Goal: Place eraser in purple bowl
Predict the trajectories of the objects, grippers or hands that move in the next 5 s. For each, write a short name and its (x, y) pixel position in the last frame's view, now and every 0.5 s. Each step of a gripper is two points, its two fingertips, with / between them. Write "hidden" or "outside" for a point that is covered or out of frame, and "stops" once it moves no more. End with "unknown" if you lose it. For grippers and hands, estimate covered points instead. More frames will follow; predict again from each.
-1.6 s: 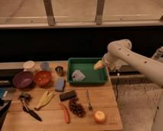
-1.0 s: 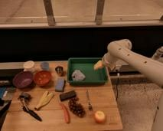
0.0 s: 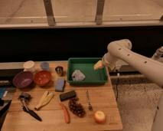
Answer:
robot's right gripper: (95, 69)/(109, 69) (93, 69)/(107, 68) (83, 75)/(97, 72) (76, 82)/(89, 76) (74, 85)/(87, 78) (68, 87)/(79, 78) (59, 91)/(69, 80) (60, 92)/(69, 81) (60, 93)/(69, 83) (60, 93)/(70, 83) (60, 94)/(70, 83)

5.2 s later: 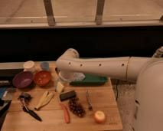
black eraser: (68, 96) (68, 96) (68, 96) (68, 96) (68, 96) (69, 95) (70, 95) (70, 95) (69, 96) (70, 96) (66, 86)
robot's right gripper: (59, 93)/(71, 81) (58, 92)/(70, 80) (57, 97)/(68, 86) (57, 98)/(68, 87) (62, 102)/(73, 92) (62, 102)/(74, 92) (63, 100)/(73, 90) (62, 101)/(71, 92) (65, 99)/(68, 96) (66, 97)/(66, 96) (62, 90)/(63, 89)

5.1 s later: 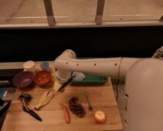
black eraser: (65, 84) (60, 72) (62, 69) (57, 68) (52, 67) (50, 67) (50, 68) (46, 66) (36, 65) (33, 66) (30, 68)
robot's right gripper: (61, 88)/(62, 87) (60, 76)/(60, 75) (62, 71)/(62, 70) (60, 69)/(61, 68) (52, 65)/(53, 65) (50, 68)/(50, 67) (49, 68)/(50, 68) (47, 67)/(47, 67) (36, 66)/(36, 65) (31, 67)/(32, 66) (30, 68)/(30, 68)

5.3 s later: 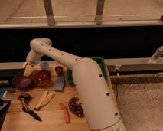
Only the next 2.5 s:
black eraser: (29, 69) (22, 70) (17, 70) (17, 70) (18, 71) (18, 71)
robot's right gripper: (26, 70)/(27, 69) (20, 72)/(20, 71) (13, 74)/(13, 73) (13, 75)/(13, 74) (15, 75)/(15, 73) (15, 75)/(15, 73)

